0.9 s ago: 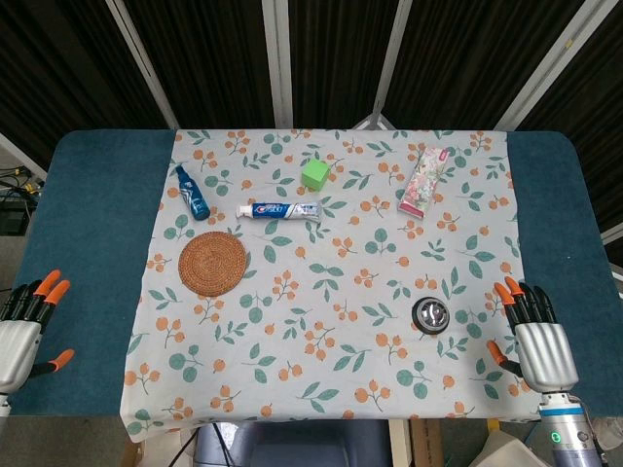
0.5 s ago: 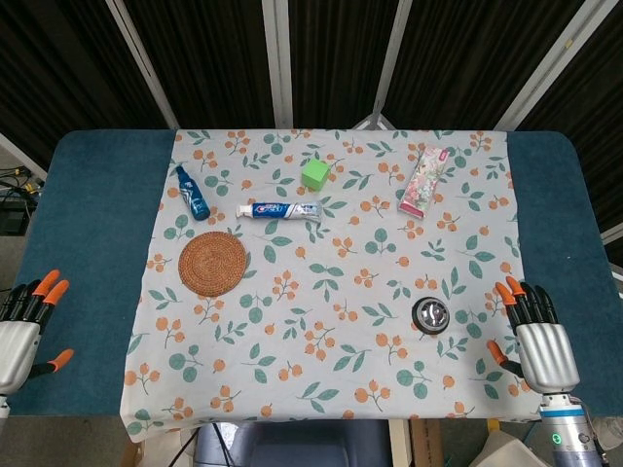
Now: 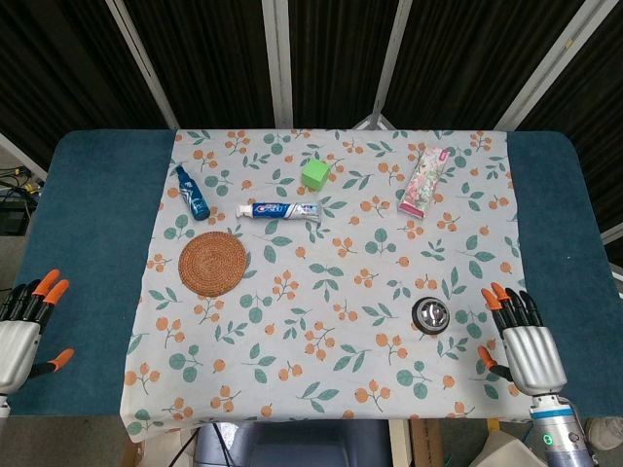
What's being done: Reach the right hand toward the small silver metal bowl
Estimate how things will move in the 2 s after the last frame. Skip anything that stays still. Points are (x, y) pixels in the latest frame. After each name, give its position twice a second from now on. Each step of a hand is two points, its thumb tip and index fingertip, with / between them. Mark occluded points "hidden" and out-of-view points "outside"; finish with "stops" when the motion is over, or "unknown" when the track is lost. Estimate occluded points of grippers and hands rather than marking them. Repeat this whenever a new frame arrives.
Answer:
right robot hand: (480, 347)/(484, 290) (465, 340)/(457, 295) (459, 338)/(446, 298) (454, 344)/(440, 304) (453, 349)/(436, 308)

